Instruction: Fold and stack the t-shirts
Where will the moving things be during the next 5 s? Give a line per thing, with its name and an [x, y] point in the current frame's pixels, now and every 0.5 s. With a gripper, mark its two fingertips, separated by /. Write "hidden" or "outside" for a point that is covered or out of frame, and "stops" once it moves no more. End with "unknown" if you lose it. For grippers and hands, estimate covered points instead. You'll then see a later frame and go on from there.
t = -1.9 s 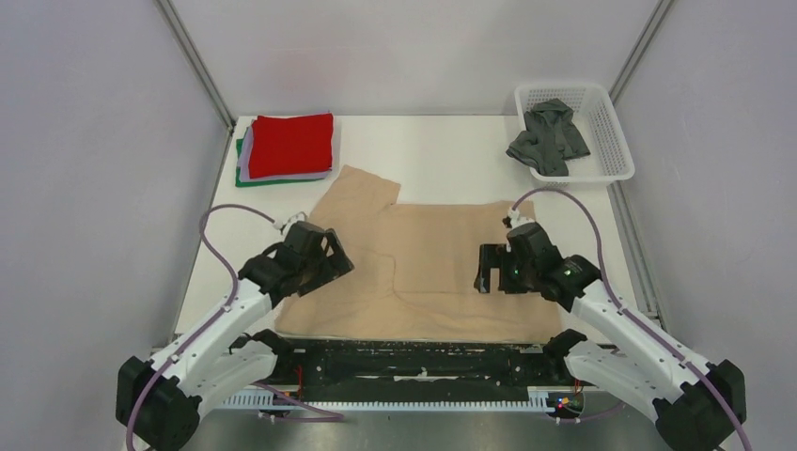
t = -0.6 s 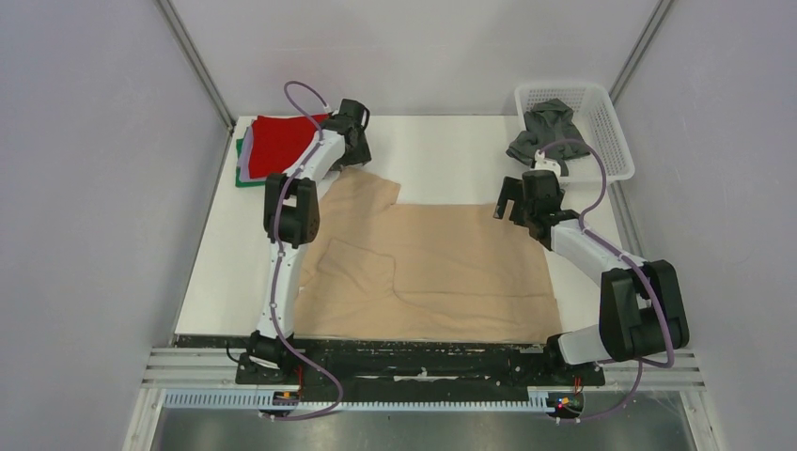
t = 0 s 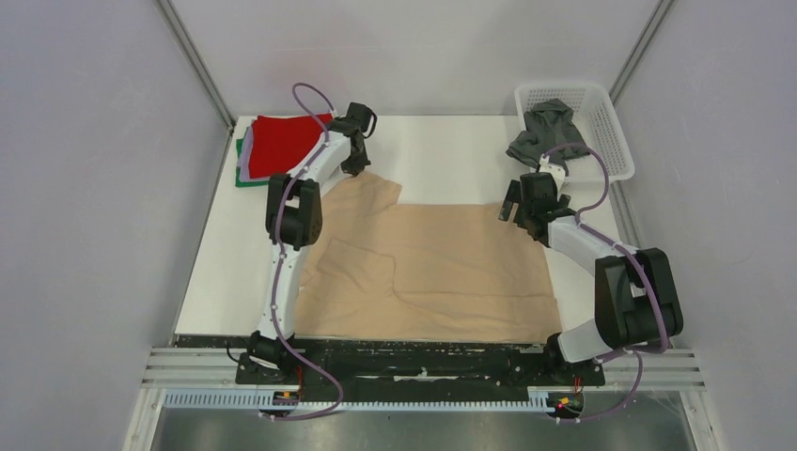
beige t-shirt: [412, 267] [413, 268] [416, 270] [417, 272] [418, 274] [418, 282] [417, 287] [418, 290] [418, 292] [418, 292] [431, 270]
robot's left gripper: [355, 173]/[355, 173] [351, 178]/[351, 178] [349, 196]/[349, 196] [346, 197]/[346, 197] [335, 204]/[335, 204] [316, 227]/[316, 227] [304, 251]/[304, 251] [302, 282]/[302, 282] [280, 316]/[309, 295] [326, 287]/[352, 267] [358, 245]/[383, 226]
robot's right gripper: [510, 212]/[544, 222] [513, 196]/[544, 210] [513, 198]/[539, 210] [526, 206]/[528, 206] [530, 204]/[531, 204] [533, 219]/[533, 219] [533, 230]/[534, 230] [533, 247]/[534, 247] [517, 266]/[549, 272] [482, 255]/[516, 254] [475, 269]/[507, 264]

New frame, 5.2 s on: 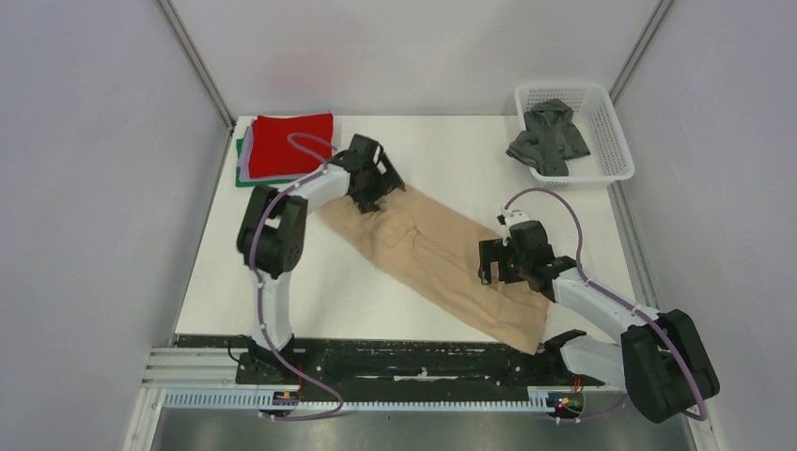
beige t-shirt: [438, 258] [437, 237] [435, 219] [435, 219] [435, 219] [435, 219] [434, 221] [433, 225] [432, 223] [431, 206] [431, 197]
robot's left gripper: [380, 208]/[404, 191] [430, 147]/[449, 131] [432, 138]/[448, 121] [429, 118]/[450, 102] [374, 281]/[404, 277] [377, 318]/[397, 315] [391, 316]/[399, 314] [395, 323]/[395, 323] [401, 315]/[401, 315] [403, 259]/[403, 259] [398, 211]/[398, 211]
robot's right gripper: [479, 273]/[512, 268] [447, 310]/[469, 293] [434, 317]/[451, 294] [459, 272]/[491, 262] [479, 290]/[511, 285] [479, 305]/[504, 301] [479, 311]/[490, 309] [481, 316]/[481, 316] [476, 313]/[477, 312] [473, 263]/[473, 263] [471, 215]/[471, 215]

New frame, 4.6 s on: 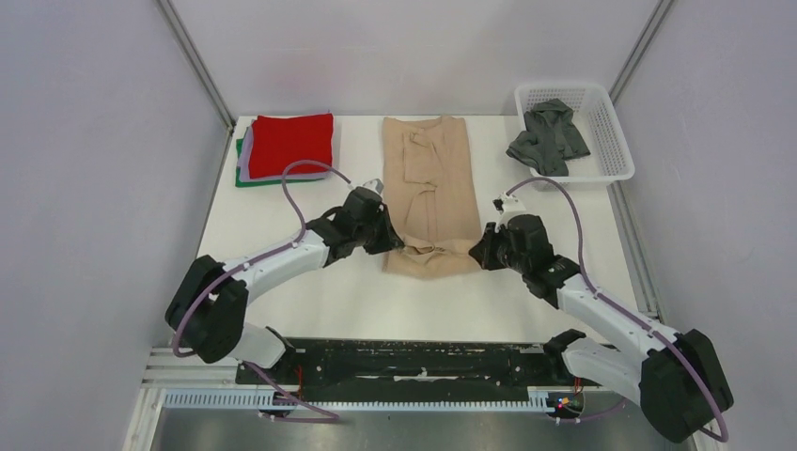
beige t-shirt: [431, 202] [431, 196] [431, 190] [431, 184] [431, 184] [431, 184] [430, 183] [428, 182] [428, 181] [428, 179] [427, 188]
robot's left gripper: [401, 244]/[401, 244] [398, 202]/[398, 202] [397, 192]/[397, 192] [380, 190]/[408, 180] [367, 222]/[396, 212] [357, 244]/[386, 234] [358, 246]/[387, 237] [370, 242]/[388, 235] [385, 234]/[385, 234] stops
robot's right gripper: [472, 250]/[472, 250] [470, 207]/[471, 207] [467, 194]/[468, 194] [449, 180]/[478, 181] [438, 206]/[463, 201] [385, 204]/[403, 195] [378, 183]/[394, 176] [445, 203]/[469, 198] [467, 237]/[492, 235] [464, 241]/[476, 240] [465, 243]/[465, 243]

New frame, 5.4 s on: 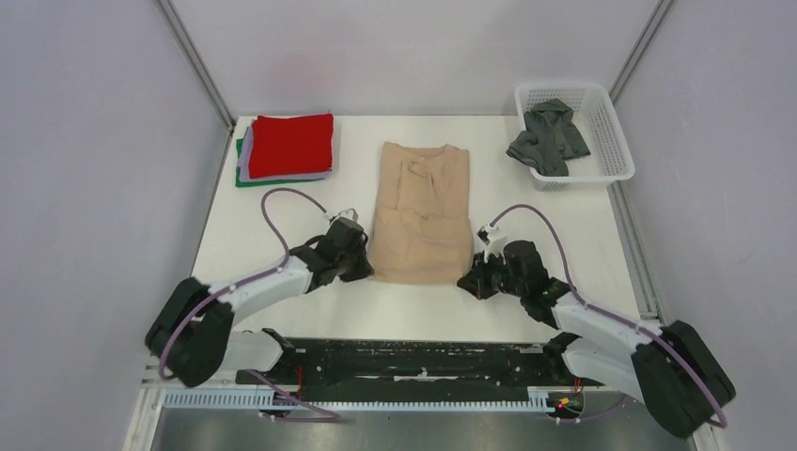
beige t-shirt: [422, 216] [412, 248] [409, 234] [408, 220] [408, 214] [407, 208] [407, 206] [406, 206] [416, 229] [430, 259] [434, 268]
robot's left gripper: [371, 270]/[371, 270] [361, 299]/[361, 299] [358, 267]/[358, 267] [360, 203]/[360, 203] [370, 175]/[370, 175] [374, 167]/[378, 165] [373, 169]/[399, 156] [391, 166]/[415, 153] [385, 224]/[412, 213] [363, 229]/[394, 219] [365, 265]/[393, 256]
robot's right gripper: [458, 282]/[458, 282] [451, 318]/[451, 317] [451, 271]/[451, 271] [459, 219]/[459, 219] [460, 197]/[461, 197] [458, 184]/[460, 184] [445, 180]/[468, 179] [426, 192]/[447, 191] [434, 234]/[456, 227] [452, 223]/[480, 214] [493, 236]/[527, 237]

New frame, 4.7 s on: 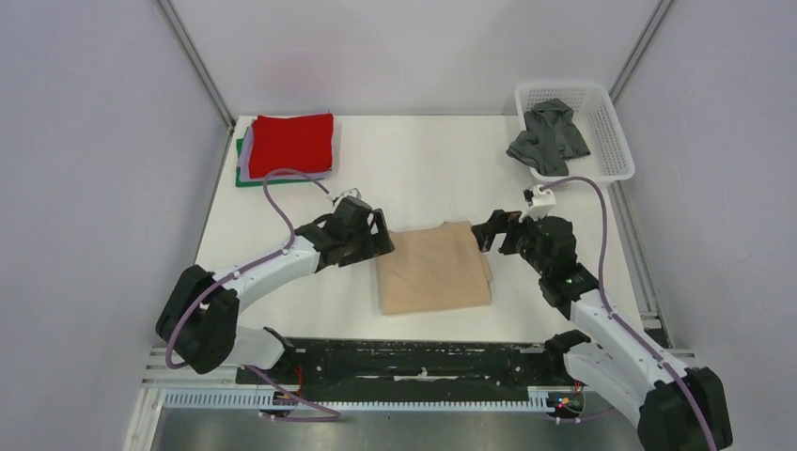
beige t-shirt: [433, 268] [435, 268] [427, 259] [399, 221] [349, 166] [325, 127] [315, 118] [305, 129] [301, 136] stops
robot's left gripper: [361, 256]/[392, 246] [375, 266]/[397, 260] [398, 249]/[398, 249] [364, 194]/[364, 194] [332, 135]/[332, 135] [317, 97]/[317, 97] [305, 82]/[305, 82] [281, 106]/[281, 106] [267, 115]/[267, 115] [242, 119]/[265, 122] [248, 125]/[280, 121]
robot's right gripper: [473, 226]/[504, 223] [497, 240]/[532, 242] [501, 245]/[537, 247] [507, 244]/[543, 247] [511, 243]/[548, 247] [513, 245]/[550, 250] [513, 246]/[550, 251] [516, 248]/[553, 253] stops

